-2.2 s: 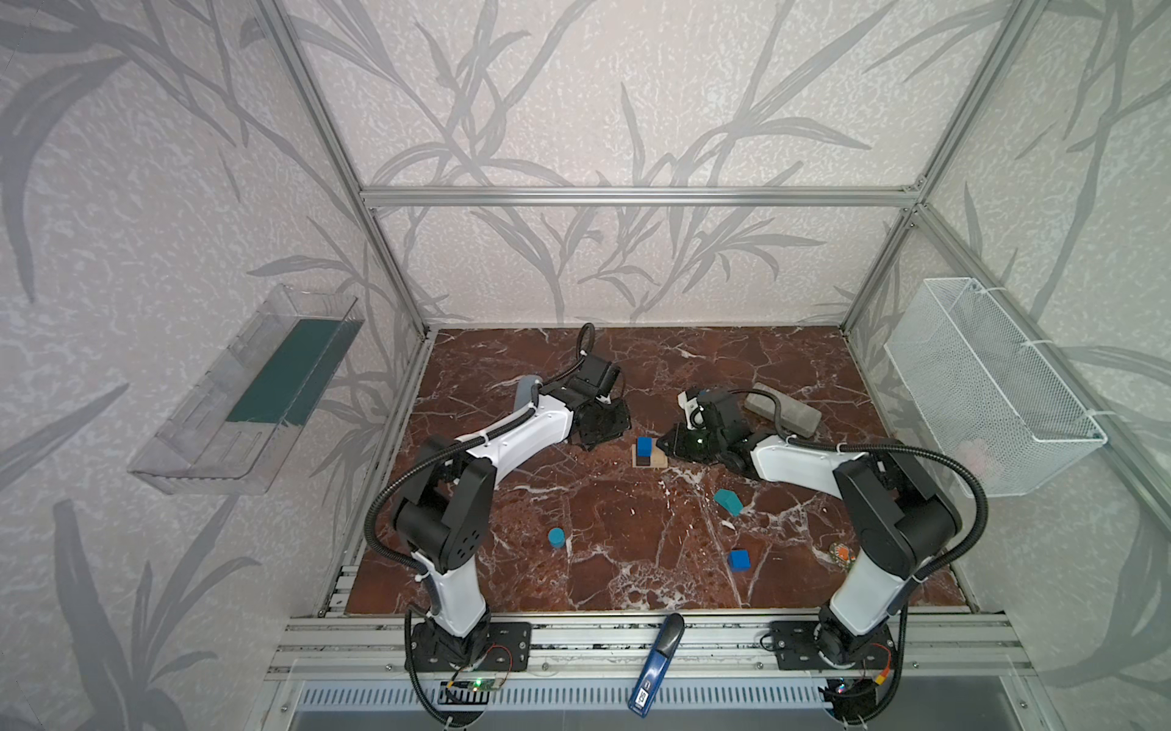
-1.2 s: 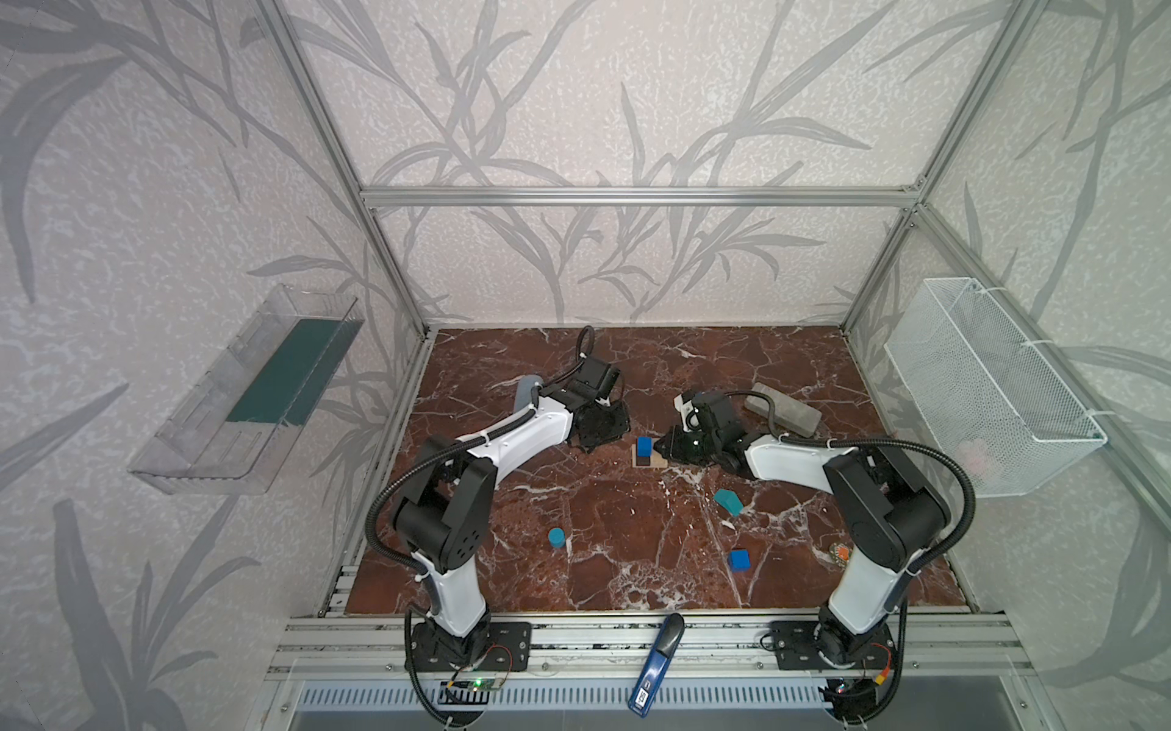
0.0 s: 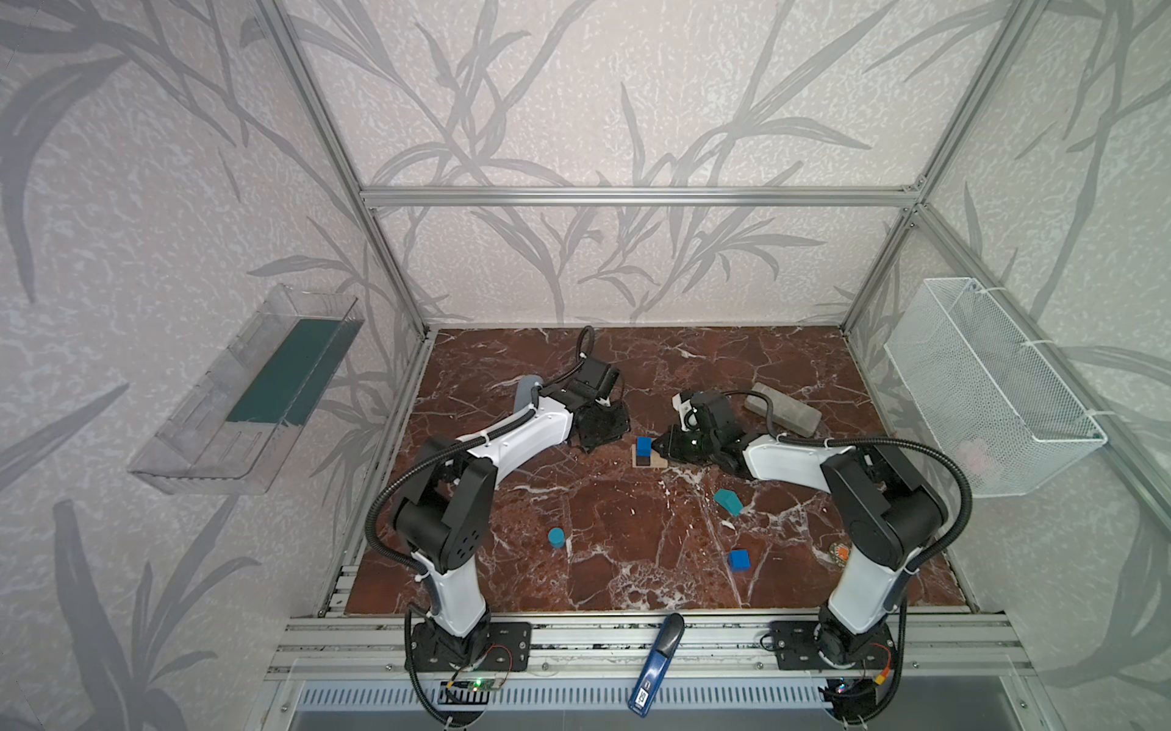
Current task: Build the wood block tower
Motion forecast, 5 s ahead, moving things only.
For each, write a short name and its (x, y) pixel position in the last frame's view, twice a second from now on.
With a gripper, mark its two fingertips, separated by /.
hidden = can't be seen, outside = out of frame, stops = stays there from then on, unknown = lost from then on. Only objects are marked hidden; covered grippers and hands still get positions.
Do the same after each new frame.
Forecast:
robot's left gripper: (624, 432)/(624, 432) (625, 432)/(625, 432) (620, 424)/(620, 424) (606, 427)/(607, 427) (598, 418)/(604, 417) stops
robot's right gripper: (651, 445)/(651, 445) (653, 445)/(653, 445) (690, 433)/(690, 433) (730, 500)/(746, 498) (736, 543)/(767, 538) (729, 555)/(760, 550) (728, 561)/(751, 557) (731, 560)/(744, 558) (727, 562)/(743, 559) (721, 549)/(734, 547) (679, 488)/(692, 485)

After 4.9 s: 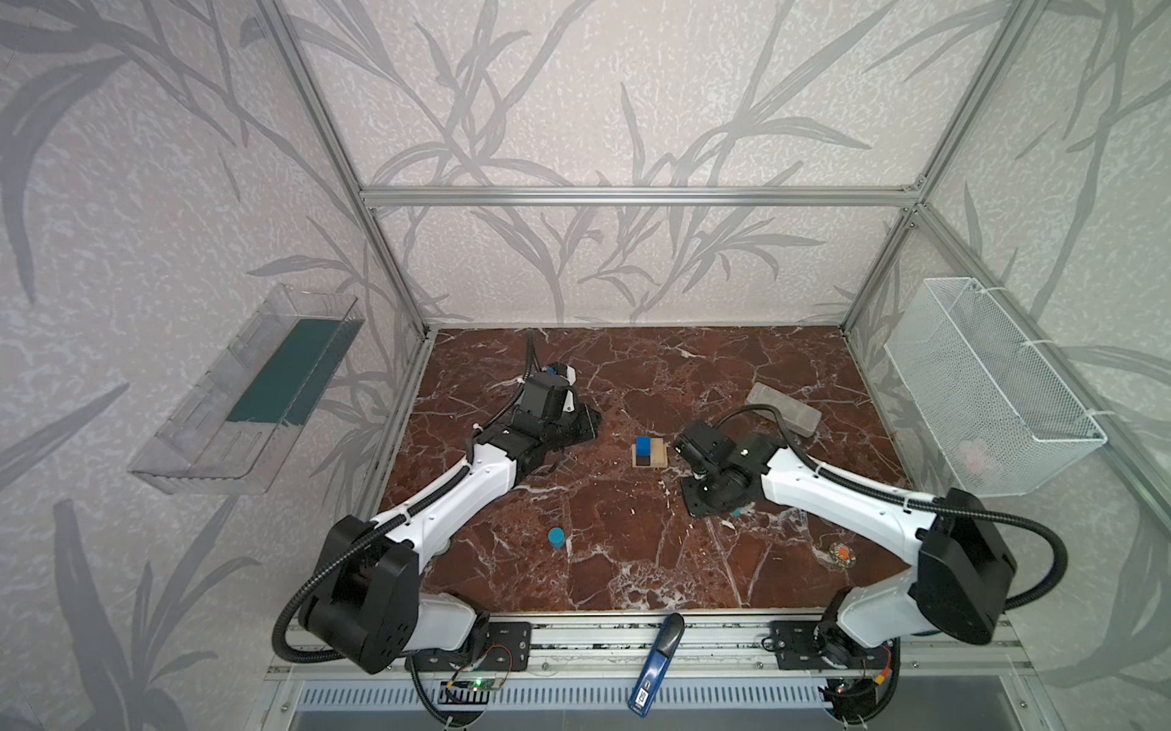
robot's left gripper: (595, 418)/(600, 417) (590, 419)/(595, 417) (590, 420)/(595, 419) (590, 422)/(595, 421) (590, 422)/(594, 421) (591, 422)/(595, 421) (591, 422)/(595, 421) (594, 422)/(598, 421) (603, 430)/(609, 428) (610, 435)/(622, 432) (616, 435)/(627, 432)
robot's right gripper: (691, 506)/(704, 503) (664, 460)/(676, 458) (659, 446)/(671, 444) (653, 442)/(665, 441) (652, 442)/(665, 441) (650, 442)/(665, 441) (650, 442)/(665, 441) (651, 439)/(667, 438) (654, 436)/(678, 435) stops

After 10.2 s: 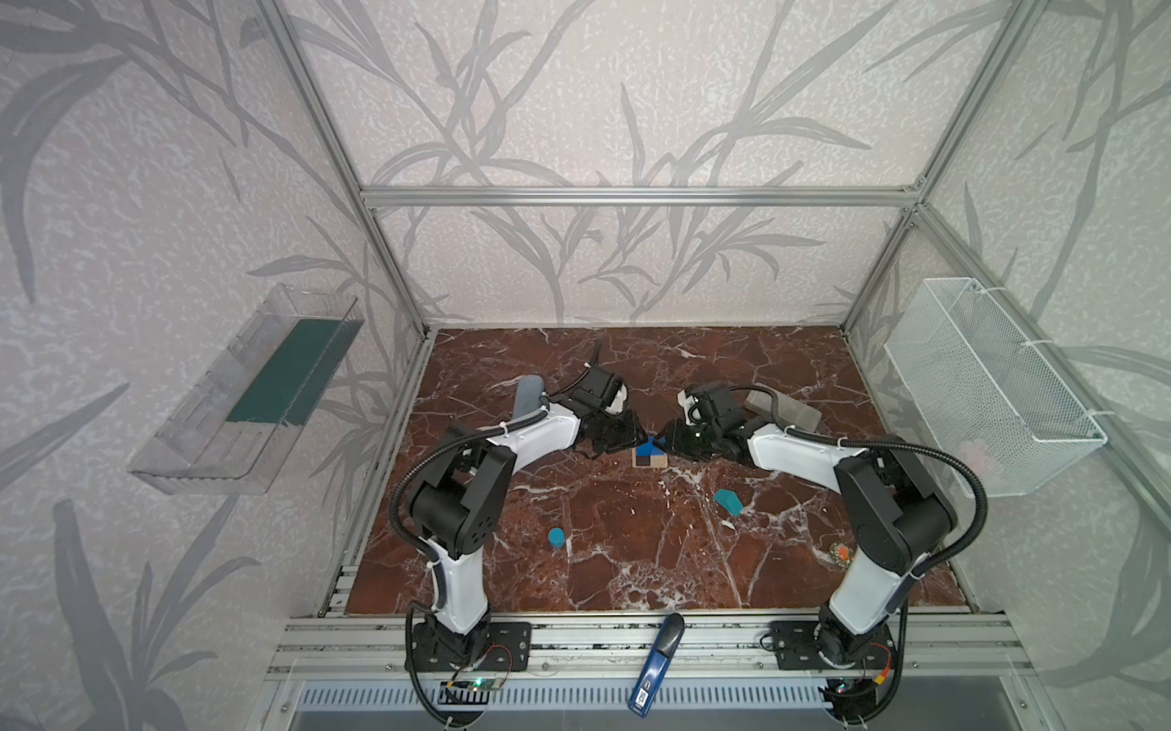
robot's left gripper: (636, 443)/(648, 439) (630, 443)/(646, 439) (584, 443)/(605, 441) (548, 502)/(573, 501) (540, 532)/(567, 531) (545, 535)/(569, 534) (550, 536)/(567, 534) (552, 537)/(564, 536) (554, 535)/(565, 533) (581, 487)/(591, 487) (615, 441)/(625, 442)
robot's right gripper: (654, 441)/(665, 445) (656, 437)/(671, 442) (680, 427)/(698, 431) (697, 432)/(715, 437) (702, 431)/(720, 437) (701, 431)/(720, 436) (702, 431)/(720, 437) (702, 432)/(720, 437) (701, 431)/(718, 436) (703, 435)/(720, 439) (717, 433)/(734, 438)

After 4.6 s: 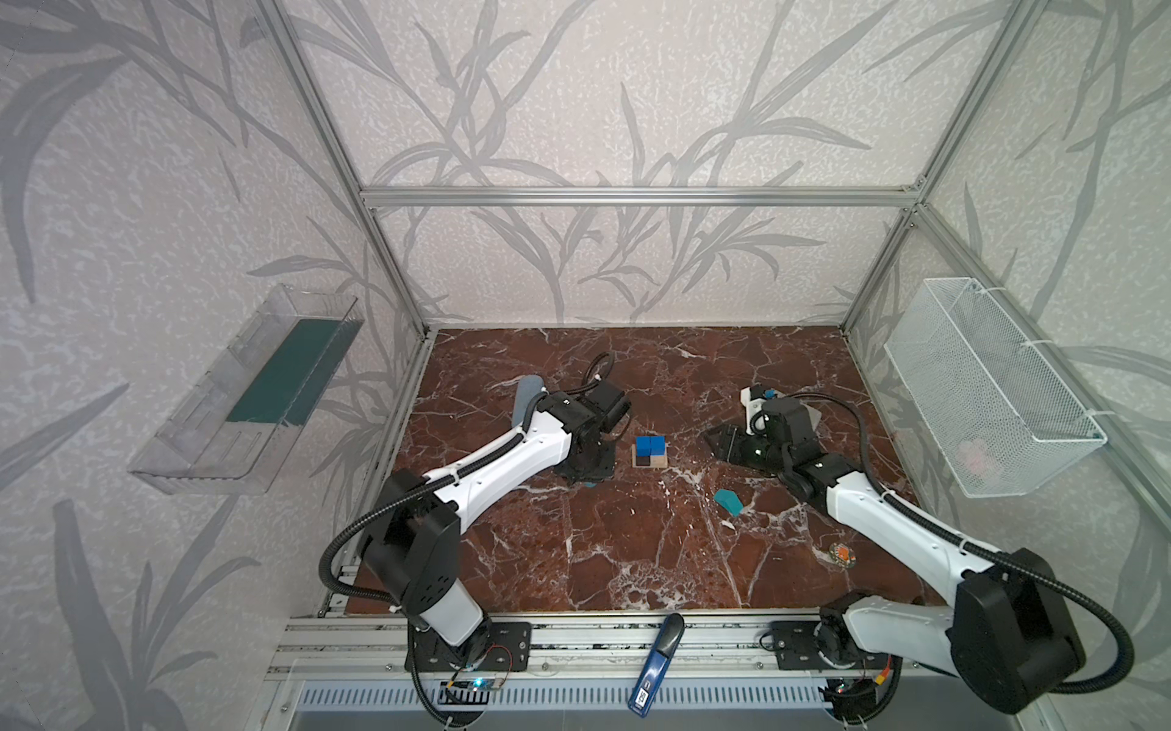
robot's left gripper: (588, 477)/(598, 477) (621, 436)/(630, 438) (641, 431)/(650, 434) (650, 431)/(658, 434) stops
robot's right gripper: (706, 435)/(724, 439) (718, 435)/(735, 440) (724, 437)/(741, 442) stops

